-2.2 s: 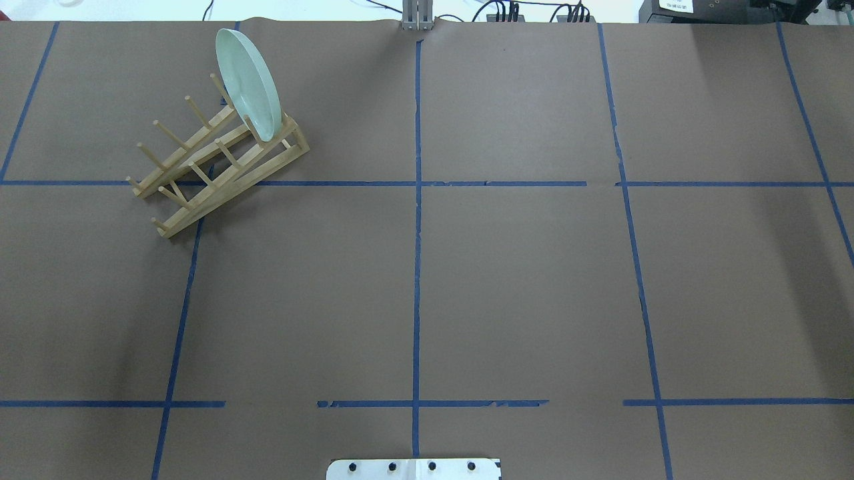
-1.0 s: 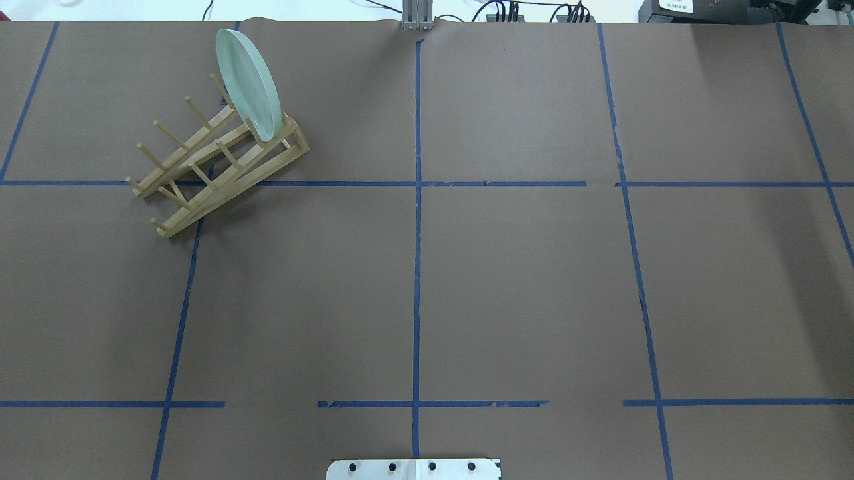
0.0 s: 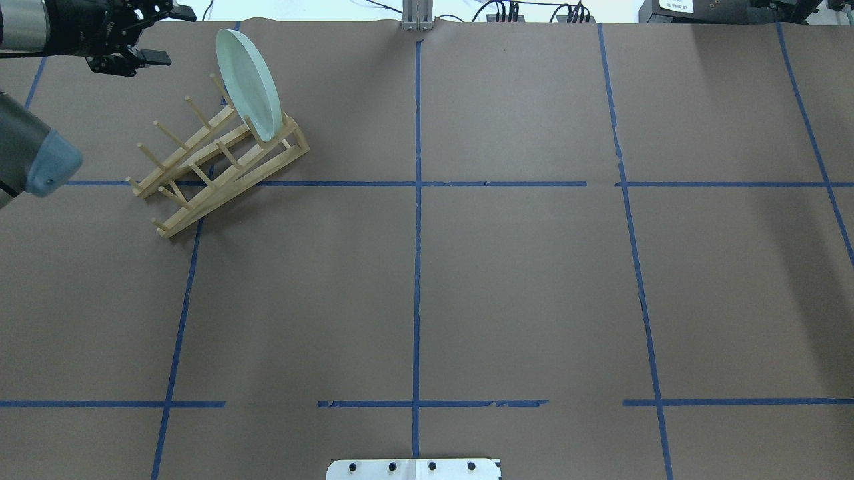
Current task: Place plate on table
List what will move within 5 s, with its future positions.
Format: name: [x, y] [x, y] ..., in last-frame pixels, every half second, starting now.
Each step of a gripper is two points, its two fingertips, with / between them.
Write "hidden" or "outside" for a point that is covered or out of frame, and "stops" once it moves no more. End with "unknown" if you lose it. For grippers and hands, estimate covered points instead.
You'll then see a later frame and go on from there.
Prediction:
pale green plate: [248, 84] [248, 84] [248, 84] [248, 84] [249, 85] [251, 89] [252, 90] [244, 72] [227, 50] [215, 35] [252, 85]
robot's left gripper: [171, 58]/[194, 18] [221, 77]/[237, 32] [243, 81]/[258, 41] [253, 74]/[263, 49] [258, 66]/[261, 57] [258, 60]/[259, 58] [255, 52]/[256, 50] [242, 34]/[242, 32] outside outside [284, 44]/[285, 43]

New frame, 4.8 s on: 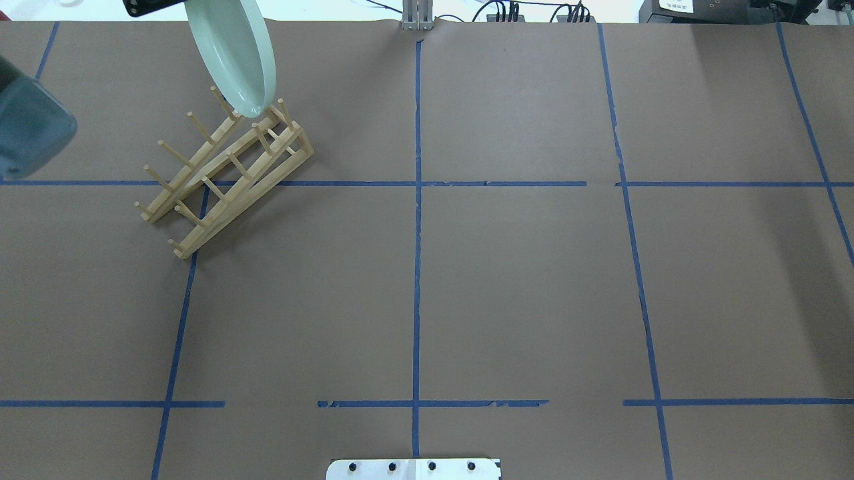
pale green plate: [229, 41] [295, 168] [308, 213] [310, 204] [320, 235] stops
robot's left gripper: outside [334, 130]/[336, 129] [364, 214]/[366, 214] [352, 240]/[354, 241] [344, 255]/[351, 261] [333, 247]/[372, 277] [285, 158]/[340, 188] [64, 48]/[128, 65] outside outside outside

